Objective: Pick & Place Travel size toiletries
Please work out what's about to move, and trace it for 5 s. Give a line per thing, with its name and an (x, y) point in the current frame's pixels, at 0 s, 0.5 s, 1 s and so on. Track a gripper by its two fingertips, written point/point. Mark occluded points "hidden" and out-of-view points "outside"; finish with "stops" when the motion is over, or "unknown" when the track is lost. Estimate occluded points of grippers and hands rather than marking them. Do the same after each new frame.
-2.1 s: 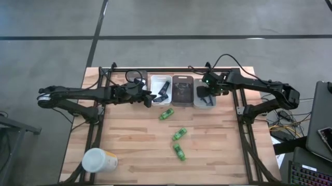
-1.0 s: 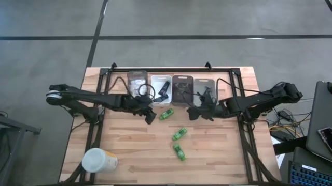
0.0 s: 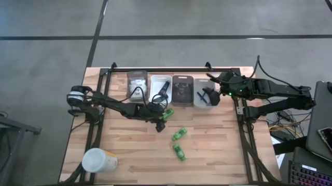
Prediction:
small green bottle: (167, 114) (167, 114) (167, 114) (168, 115) (169, 115) (170, 115) (171, 116) (172, 114) (177, 96) (184, 83) (185, 87)
robot's left gripper: (164, 115)/(168, 121) (164, 112)/(167, 118) (163, 113)/(166, 119) (163, 113)/(167, 119) (166, 116)/(169, 122) (166, 113)/(171, 119) (170, 114)/(175, 120) (172, 115)/(174, 119) (177, 88)/(180, 89) (182, 84)/(186, 85) (179, 84)/(183, 86)
robot's right gripper: (203, 89)/(210, 80) (207, 93)/(213, 83) (206, 90)/(211, 82) (202, 91)/(207, 85) (201, 93)/(206, 87) (203, 94)/(209, 87) (203, 95)/(209, 86) (203, 96)/(210, 85) (208, 89)/(216, 79) (211, 88)/(219, 78) (211, 88)/(220, 79)

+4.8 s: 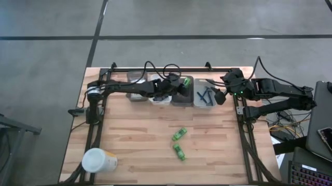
small green bottle: (185, 84) (184, 92) (183, 93) (183, 93) (183, 92) (183, 91) (183, 91) (183, 91) (185, 92) (182, 93) (179, 92)
robot's left gripper: (183, 84)/(187, 85) (176, 88)/(180, 91) (179, 88)/(182, 93) (180, 89)/(182, 94) (180, 88)/(182, 93) (179, 88)/(182, 93) (179, 89)/(182, 94) (179, 89)/(182, 95) (162, 96)/(167, 103) (159, 101)/(164, 108) (156, 103)/(162, 109)
robot's right gripper: (211, 88)/(220, 79) (210, 88)/(219, 79) (204, 92)/(212, 87) (187, 94)/(193, 89) (181, 97)/(186, 93) (181, 96)/(184, 94) (181, 94)/(184, 92) (182, 93)/(183, 92) (185, 90)/(186, 88) (183, 94)/(185, 91) (181, 87)/(185, 82)

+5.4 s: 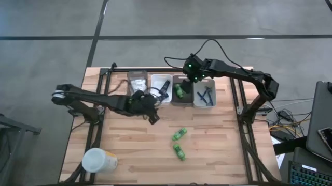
robot's left gripper: (154, 101)/(159, 107) (144, 96)/(147, 99) (138, 98)/(138, 102) (136, 99)/(137, 103) (131, 99)/(133, 103) (128, 95)/(129, 99) (128, 96)/(129, 100) (128, 96)/(129, 100) (129, 98)/(130, 103) (131, 106)/(131, 112) (131, 109)/(130, 115)
robot's right gripper: (182, 85)/(186, 78) (183, 84)/(189, 77) (180, 93)/(183, 85) (175, 92)/(177, 85) (171, 95)/(173, 89) (172, 112)/(172, 108) (179, 129)/(178, 124) (176, 135)/(177, 129) (171, 124)/(175, 118) stops

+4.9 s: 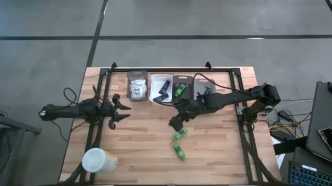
small green bottle: (179, 134) (179, 134) (179, 134) hidden hidden hidden hidden hidden (180, 98) stops
robot's right gripper: (169, 125)/(176, 118) (175, 128)/(175, 117) (183, 138)/(176, 127) (184, 141)/(177, 131) (184, 140)/(178, 130) (183, 136)/(179, 131) (179, 128)/(180, 124) (177, 92)/(180, 92) (178, 92)/(184, 91) (171, 95)/(180, 92) (168, 123)/(177, 117)

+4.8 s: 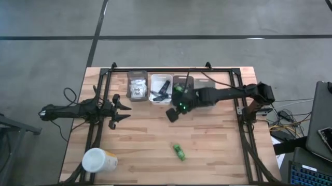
robot's right gripper: (168, 114)/(176, 109) (170, 133)/(178, 126) (172, 137)/(179, 132) (172, 137)/(179, 132) (171, 139)/(179, 132) (173, 140)/(181, 135) (176, 141)/(184, 135) (181, 140)/(189, 135) (176, 151)/(184, 146) (174, 155)/(183, 148) (172, 156)/(179, 148)

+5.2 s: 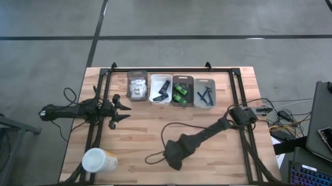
robot's right gripper: (174, 156)/(179, 146) (178, 156)/(179, 147) (181, 150)/(181, 145) (176, 125)/(179, 122) (182, 89)/(186, 89) (182, 91)/(189, 90) (181, 91)/(189, 88) (178, 93)/(187, 86) (182, 94)/(188, 86) (188, 106)/(190, 98) (204, 108)/(202, 101)

